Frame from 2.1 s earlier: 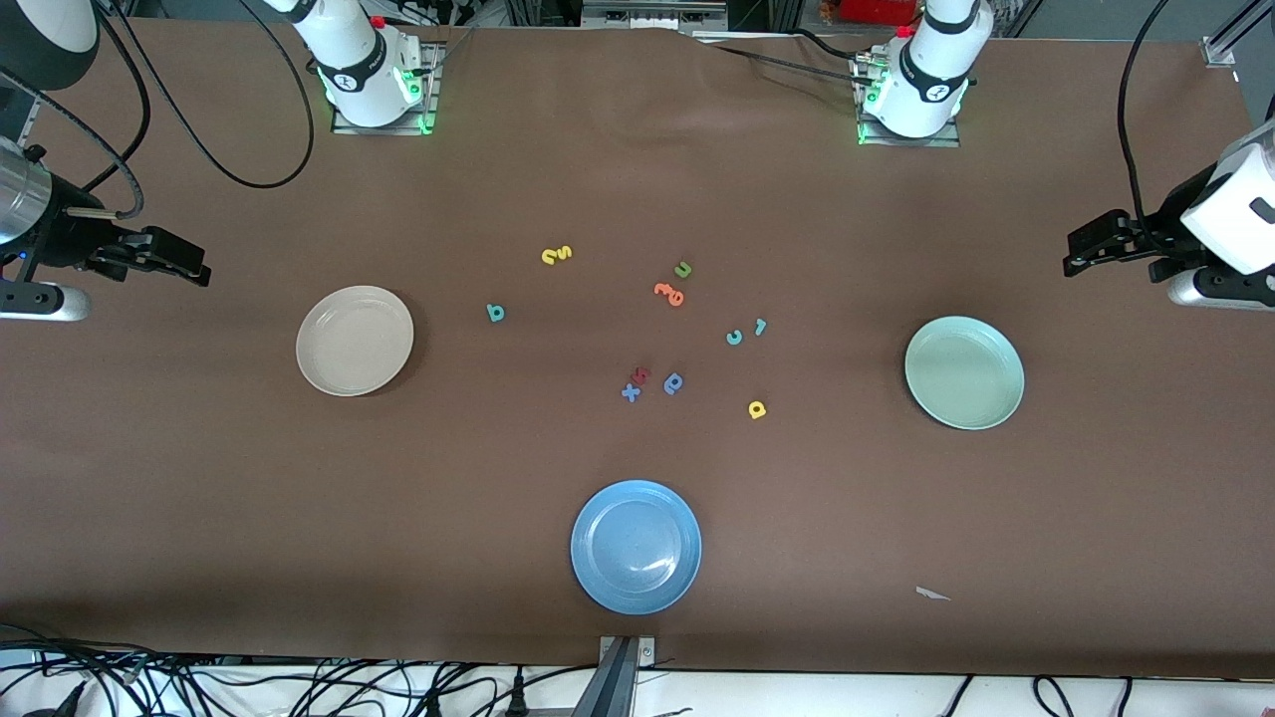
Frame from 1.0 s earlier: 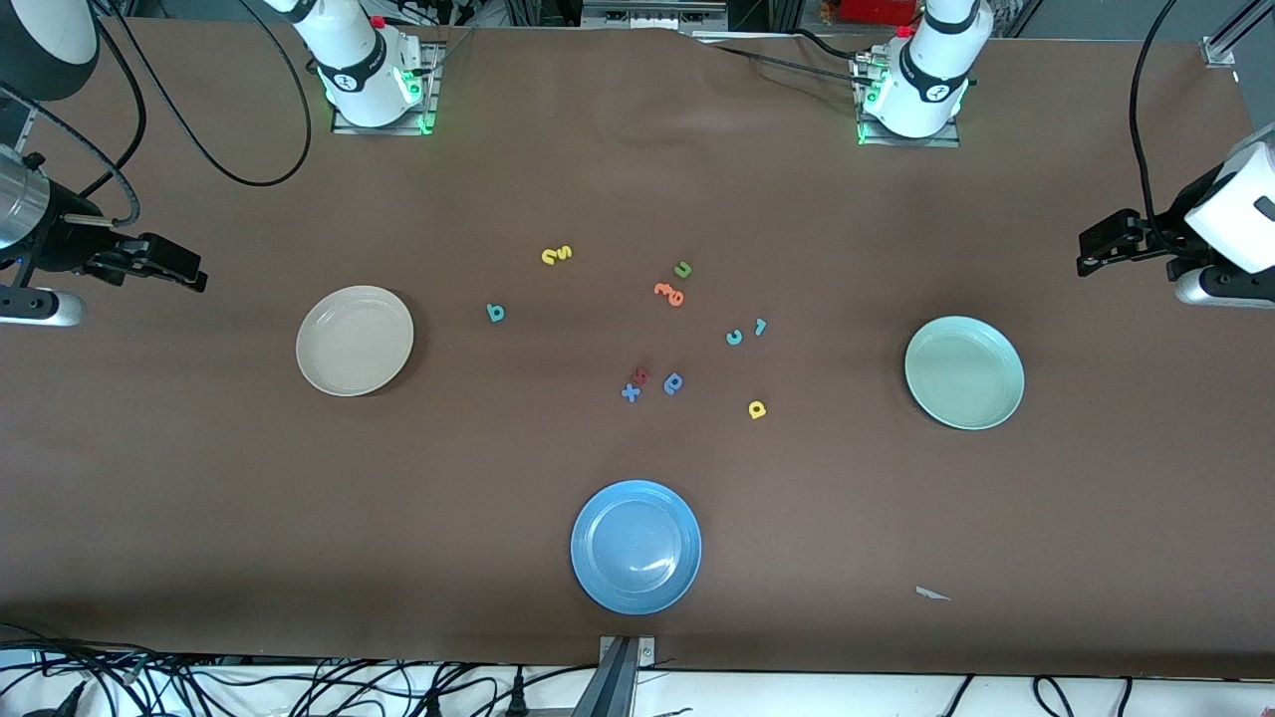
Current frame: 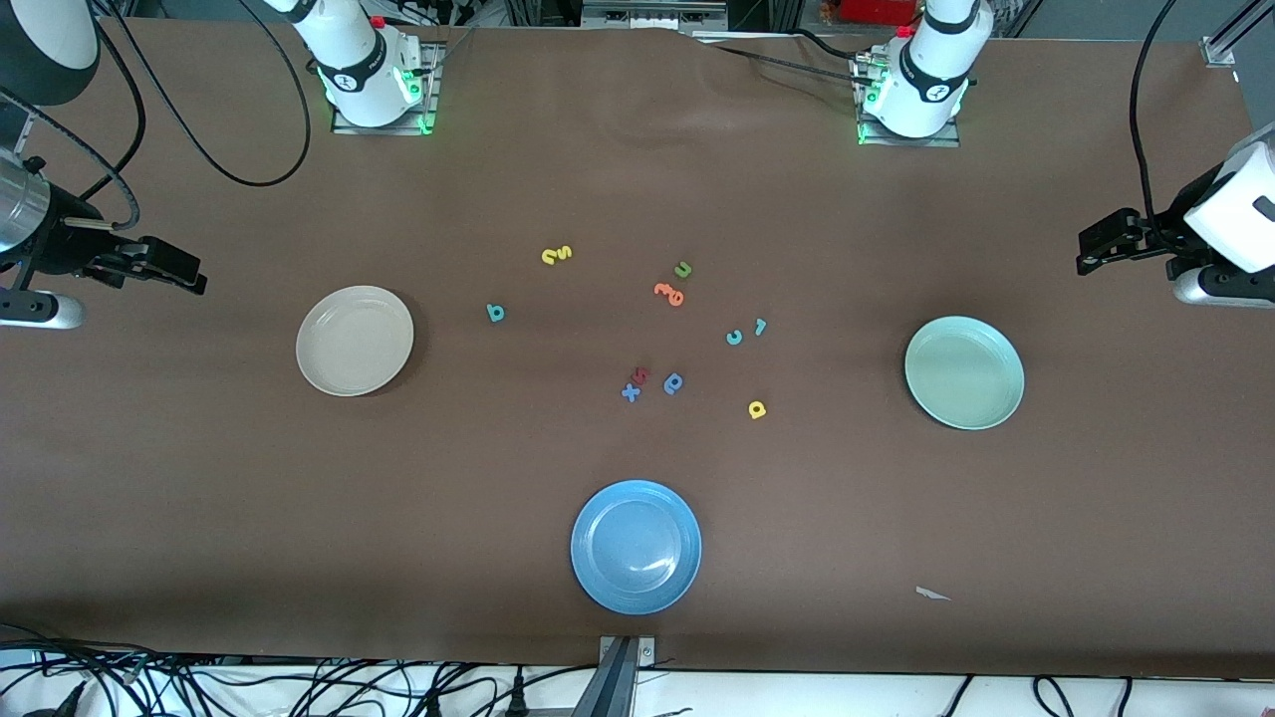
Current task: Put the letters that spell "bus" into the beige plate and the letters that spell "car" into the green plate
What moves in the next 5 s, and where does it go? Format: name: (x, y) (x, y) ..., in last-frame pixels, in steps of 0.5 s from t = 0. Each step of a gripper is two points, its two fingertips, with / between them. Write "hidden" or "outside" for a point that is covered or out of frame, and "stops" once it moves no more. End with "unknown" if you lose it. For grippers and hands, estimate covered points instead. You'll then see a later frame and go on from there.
robot's left gripper: (1081, 266)/(1163, 270) (1080, 265)/(1163, 270) (1080, 265)/(1163, 270) (1080, 265)/(1163, 270) (1080, 265)/(1162, 270) (1080, 265)/(1162, 270) (1080, 265)/(1162, 270) (1078, 266)/(1161, 271) (978, 308)/(1049, 311) (801, 385)/(860, 374) (749, 409)/(800, 393)
robot's right gripper: (126, 281)/(200, 287) (123, 281)/(196, 288) (123, 281)/(196, 288) (123, 281)/(196, 288) (123, 281)/(196, 288) (123, 281)/(196, 288) (123, 281)/(196, 288) (123, 282)/(196, 289) (137, 278)/(210, 282) (185, 299)/(254, 302) (378, 311)/(436, 317)

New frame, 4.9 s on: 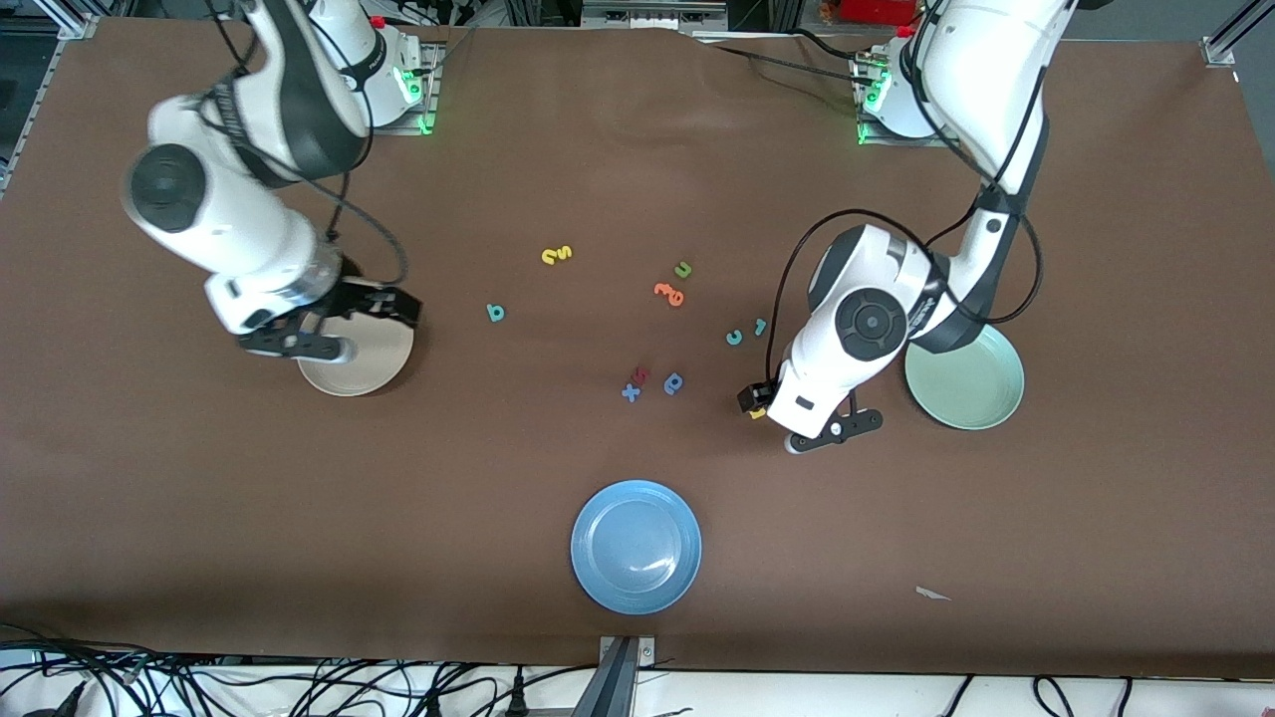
robot's left gripper: (752, 405)/(805, 389) (742, 418)/(791, 402) (736, 420)/(782, 403) (741, 419)/(772, 406) (746, 417)/(766, 408) (749, 416)/(763, 411) (749, 418)/(762, 412) (750, 420)/(764, 414) (751, 421)/(765, 416) (780, 420)/(794, 416) (886, 402)/(902, 401)
robot's right gripper: (355, 313)/(414, 321) (433, 305)/(487, 303) (452, 300)/(502, 293) (477, 301)/(523, 292) (473, 310)/(518, 297) (473, 318)/(516, 302) (485, 319)/(516, 307) (492, 319)/(509, 312) (450, 332)/(468, 325) (389, 338)/(406, 329) (365, 341)/(388, 328)

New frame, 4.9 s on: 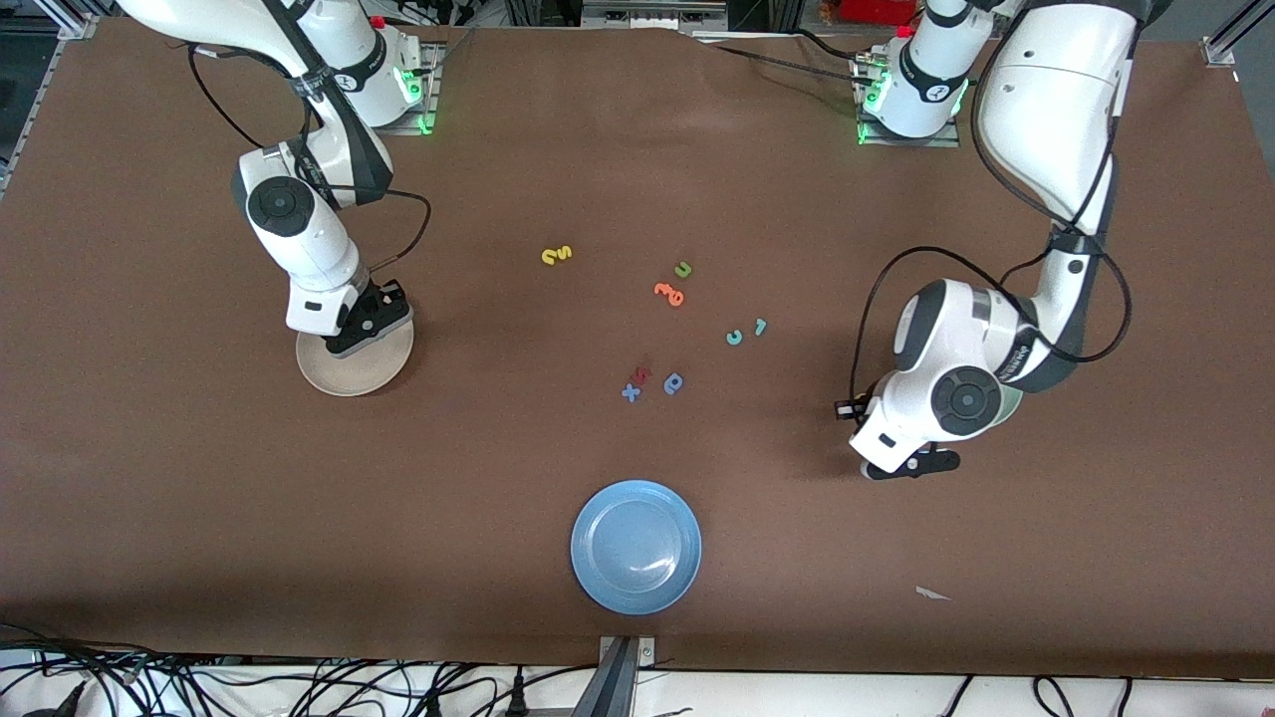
robot's left gripper: (853, 407)/(869, 404) (942, 394)/(959, 395) (969, 369)/(985, 371) (946, 366)/(976, 369) (843, 343)/(896, 344) (754, 309)/(805, 310) (744, 319)/(791, 319) (748, 323)/(780, 322) (753, 321)/(764, 321) (773, 328)/(782, 328) (884, 349)/(894, 351)
robot's right gripper: (368, 340)/(385, 330) (352, 345)/(398, 319) (417, 320)/(469, 305) (505, 276)/(555, 271) (524, 266)/(571, 263) (521, 267)/(566, 262) (517, 272)/(558, 266) (520, 273)/(543, 270) (505, 268)/(547, 263) (521, 246)/(566, 239) (514, 252)/(559, 243)

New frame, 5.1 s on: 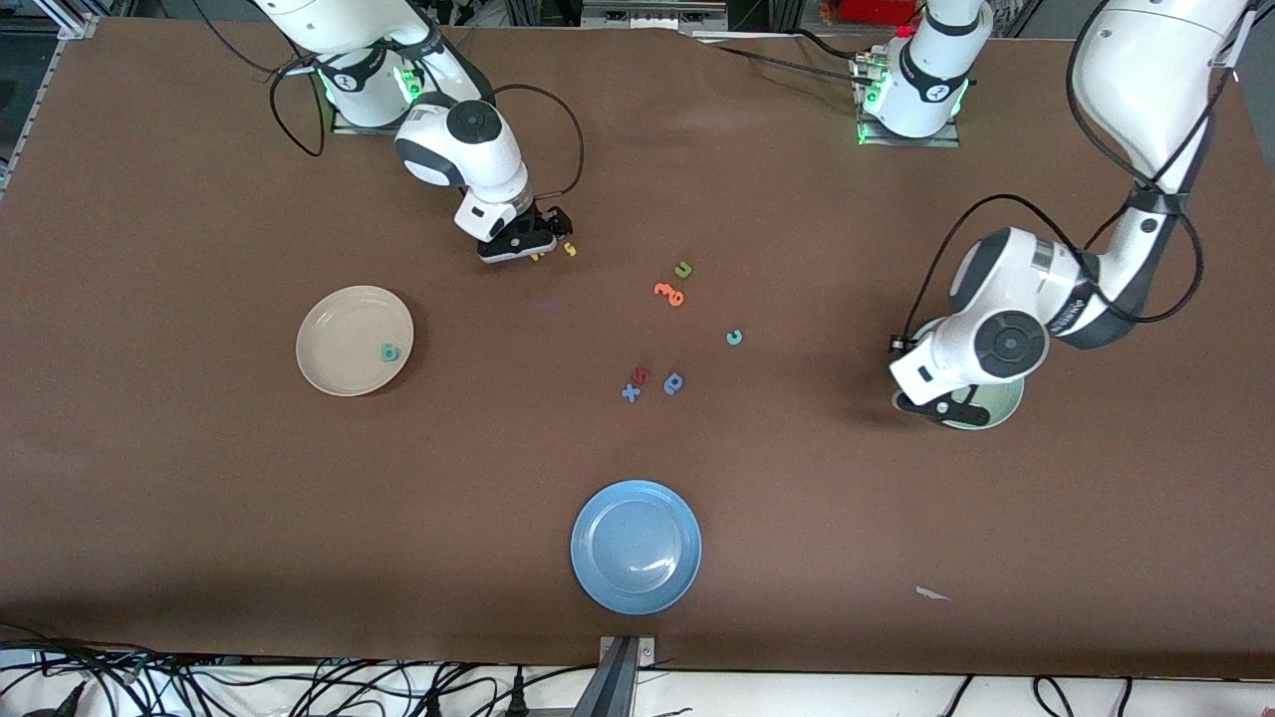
yellow letter u: (536, 253) (535, 254) (532, 255) (532, 255) hidden hidden hidden hidden hidden (346, 338) (342, 343)
robot's left gripper: (916, 353)/(927, 355) (934, 353)/(963, 361) (834, 358)/(888, 363) (742, 332)/(792, 327) (712, 323)/(759, 312) (714, 333)/(754, 322) (710, 336)/(743, 326) (715, 338)/(745, 328) stops
robot's right gripper: (509, 257)/(554, 247) (512, 259)/(548, 252) (516, 260)/(544, 255) (521, 264)/(546, 258) (532, 263)/(541, 260) (526, 269)/(526, 269) (483, 292)/(483, 292) (401, 323)/(401, 323) (353, 332)/(363, 329) (332, 334)/(379, 321) (411, 300)/(464, 291)

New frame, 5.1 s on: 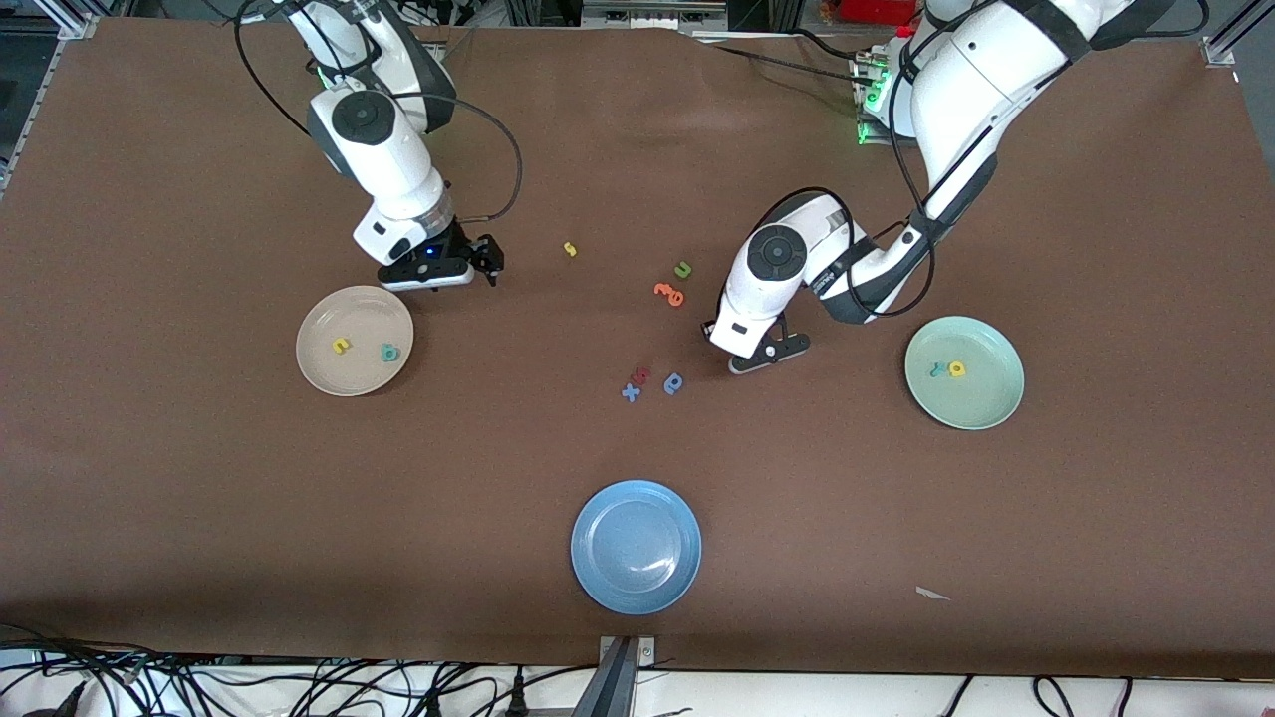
yellow letter s: (570, 249) (570, 249) (570, 249) hidden (570, 249) (570, 249) (562, 257) (546, 275) hidden hidden hidden
robot's left gripper: (726, 337)/(740, 332) (832, 361)/(848, 360) (931, 367)/(947, 370) (940, 374)/(987, 387) (960, 390)/(1021, 401) (982, 387)/(1041, 393) (984, 353)/(1049, 358) (1069, 276)/(1146, 276) stops
robot's right gripper: (435, 289)/(488, 284) (523, 246)/(573, 239) (521, 257)/(568, 249) (531, 263)/(579, 257) (552, 248)/(595, 241) (554, 253)/(584, 247) (569, 254)/(574, 253) (524, 296)/(529, 295) (463, 303)/(469, 301) (359, 316)/(365, 314) (337, 331)/(343, 329)

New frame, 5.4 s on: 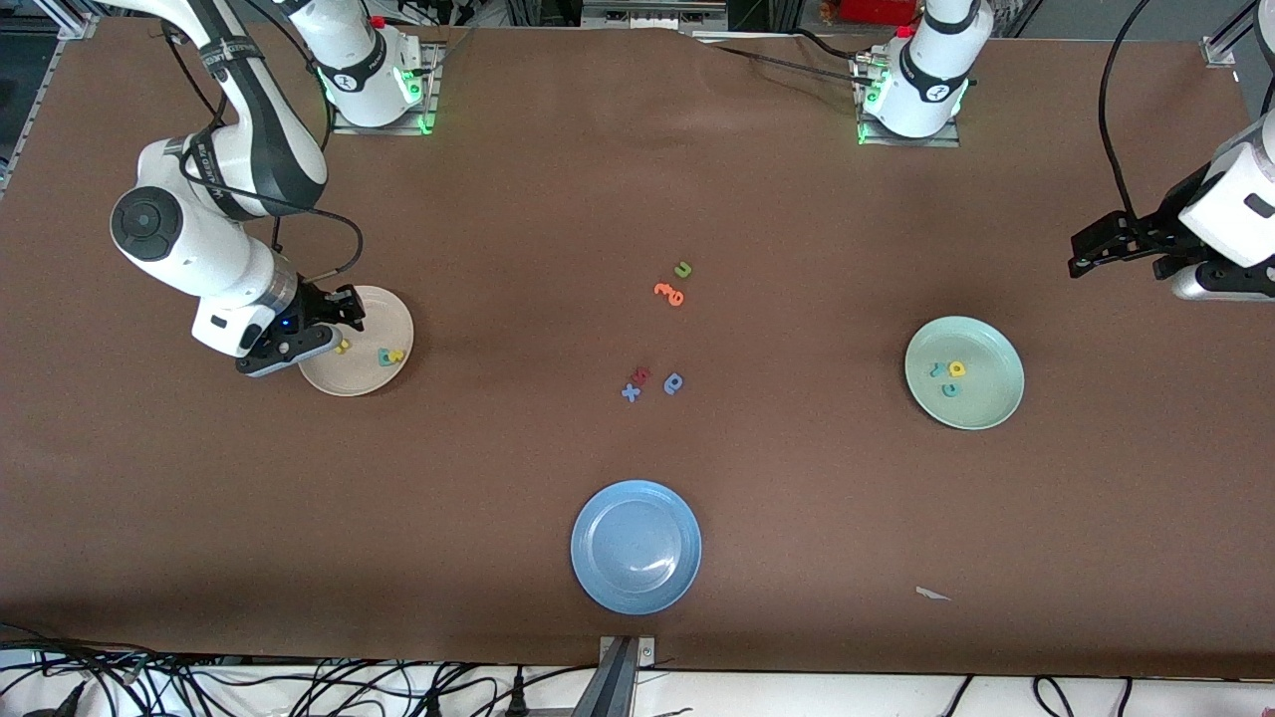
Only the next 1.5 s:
robot's right gripper: (324, 339)/(357, 327) (269, 340)/(327, 325) (165, 301)/(232, 290) (155, 291)/(223, 285)

